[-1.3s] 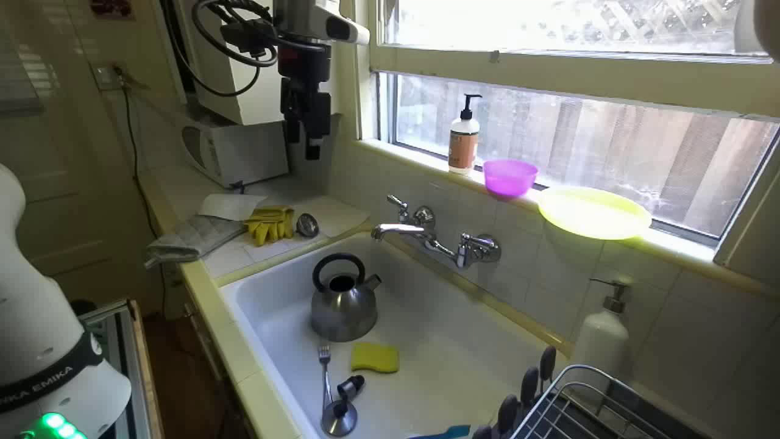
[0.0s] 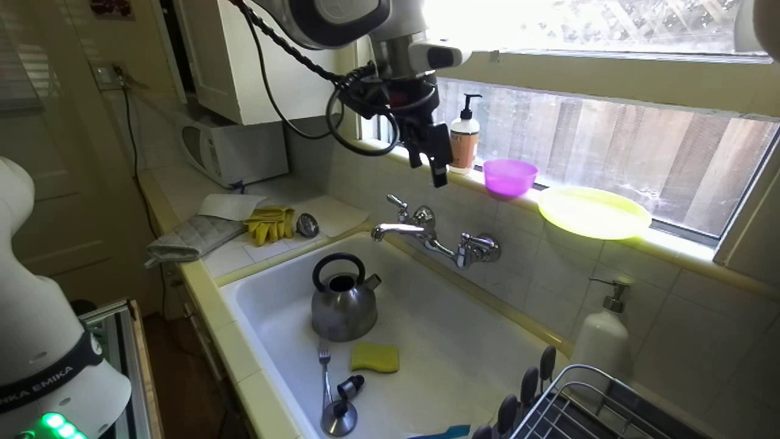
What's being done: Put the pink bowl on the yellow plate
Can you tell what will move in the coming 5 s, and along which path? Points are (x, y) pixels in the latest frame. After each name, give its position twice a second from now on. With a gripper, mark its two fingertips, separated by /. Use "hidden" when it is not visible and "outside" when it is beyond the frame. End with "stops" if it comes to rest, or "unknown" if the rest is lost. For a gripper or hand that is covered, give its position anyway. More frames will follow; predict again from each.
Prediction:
pink plastic bowl: (509, 178) (509, 178) (509, 178) (509, 178) (509, 178) (509, 178) (509, 178) (509, 178) (509, 177) (504, 167) (520, 162)
gripper: (440, 186)/(417, 169) (498, 177)/(471, 162) (502, 179)/(476, 164) (518, 188)/(496, 168) (515, 183)/(496, 159) (513, 190)/(494, 166) (519, 192)/(501, 168) (523, 195)/(507, 172) (519, 189)/(513, 181) (514, 179)/(513, 178) (525, 165)/(524, 164)

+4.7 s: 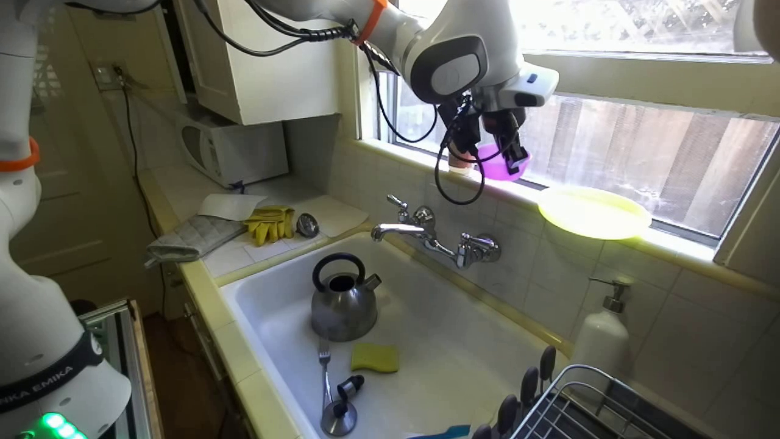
pink plastic bowl: (502, 162) (529, 161) (554, 173) (577, 182) (591, 187) (592, 193) (591, 199) stops
gripper: (514, 174)/(513, 173) (537, 166)/(536, 165) (569, 189)/(568, 188) (587, 197)/(587, 196) (602, 204)/(601, 203) (604, 208)/(603, 207) (608, 212)/(602, 201) (616, 213)/(601, 184) (600, 194)/(582, 164) (569, 175)/(547, 150) (538, 173)/(513, 151)

